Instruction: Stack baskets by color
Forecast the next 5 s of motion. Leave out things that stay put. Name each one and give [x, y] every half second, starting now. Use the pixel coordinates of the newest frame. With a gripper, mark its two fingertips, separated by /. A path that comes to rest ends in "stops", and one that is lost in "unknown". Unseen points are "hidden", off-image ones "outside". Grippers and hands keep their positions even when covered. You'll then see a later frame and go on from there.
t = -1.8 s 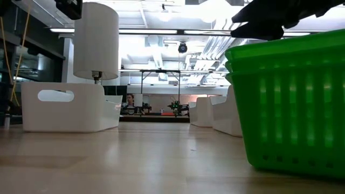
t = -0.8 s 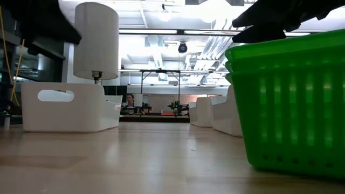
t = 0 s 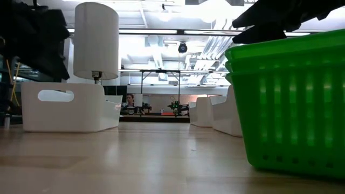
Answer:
white plastic basket: [71, 107] [71, 107] [72, 107] [76, 107] [73, 108] [73, 108] [73, 108] [83, 91] [108, 48] [144, 23] [204, 22]
robot's left gripper: [60, 79]/[66, 79] [49, 90]/[61, 91] [56, 95]/[68, 95] [70, 90]/[70, 90] [85, 50]/[85, 50] [78, 81]/[84, 81] [74, 100]/[84, 101] [77, 102]/[78, 102] [97, 71]/[97, 71] [140, 30]/[140, 30] [190, 32]/[190, 32]
robot's right gripper: [233, 25]/[233, 39] [233, 27]/[234, 40] [233, 27]/[234, 40] [233, 27]/[234, 40] outside/[234, 3] outside/[236, 6] outside/[236, 9] outside/[236, 9] outside/[235, 0] outside outside

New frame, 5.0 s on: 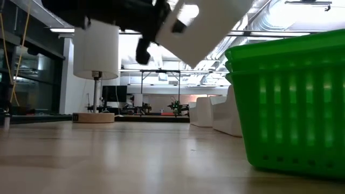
white plastic basket: [204, 22] [252, 35] [250, 53] [248, 72] [247, 86] [247, 87] [247, 87] [247, 87] [247, 87] [245, 79] [240, 48]
white plastic basket: [253, 111] [253, 111] [252, 111] [250, 111] [249, 110] [249, 110] [249, 110] [249, 110] [249, 110] [247, 110] [237, 110]
robot's left gripper: [190, 32]/[190, 32] [211, 47]/[211, 47] [202, 63]/[202, 63] [206, 65]/[208, 63] [205, 71]/[215, 63] [197, 14]/[210, 4] outside outside outside outside outside
robot's right gripper: outside outside outside outside outside outside outside/[249, 7] [240, 49]/[243, 48] [239, 70]/[241, 65] [242, 63]/[242, 63] [239, 25]/[239, 25]

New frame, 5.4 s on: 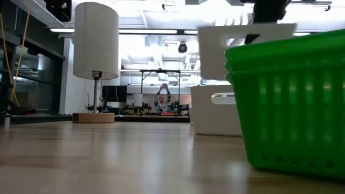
white plastic basket: [246, 53] [241, 55] [237, 58] [234, 63] [231, 67] [231, 85] [231, 96] stops
white plastic basket: [213, 112] hidden hidden hidden hidden hidden hidden hidden hidden hidden [201, 112]
robot's right gripper: [246, 42]/[246, 42] [250, 62]/[250, 62] [238, 66]/[238, 66] [236, 67]/[236, 67] [239, 74]/[239, 74] [236, 72]/[238, 74] [227, 48]/[230, 54] [201, 63]/[208, 68] [187, 90]/[196, 91] [188, 106]/[198, 105] [193, 108]/[195, 108]

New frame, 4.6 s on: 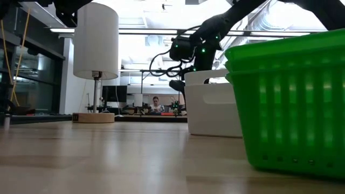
white plastic basket: hidden [201, 112] [197, 87] [208, 50] [227, 18] [225, 15] [227, 30] [229, 38] [225, 50] [222, 62] [220, 68]
robot's right gripper: [189, 107]/[199, 107] [193, 108]/[194, 108] [187, 90]/[187, 90] [189, 37]/[189, 37] [254, 15]/[254, 15] [267, 3]/[267, 3] [264, 34]/[264, 34] [267, 43]/[267, 43] [267, 64]/[267, 64] [260, 64]/[260, 64] [257, 63]/[257, 63]

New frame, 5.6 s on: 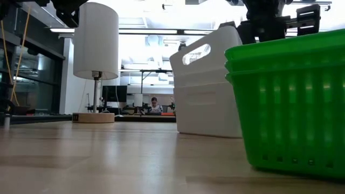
white plastic basket: [218, 70] [222, 81] stops
robot's left gripper: outside outside outside outside outside outside outside outside outside [61, 68]/[61, 68] outside
robot's right gripper: [254, 60]/[249, 60] [260, 63]/[249, 63] outside [216, 7]/[215, 13] [206, 19]/[204, 26] [238, 27]/[237, 29] [244, 36]/[244, 36] [244, 36]/[244, 36] [245, 36]/[245, 36] [244, 34]/[244, 34] [245, 33]/[245, 33]

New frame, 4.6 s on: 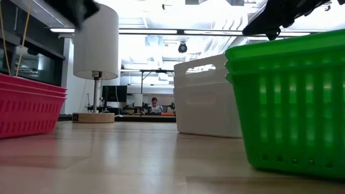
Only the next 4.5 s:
robot's left gripper: [78, 38]/[78, 38] outside outside outside outside outside outside [57, 22]/[57, 22] [57, 20]/[57, 20] [59, 21]/[59, 21]

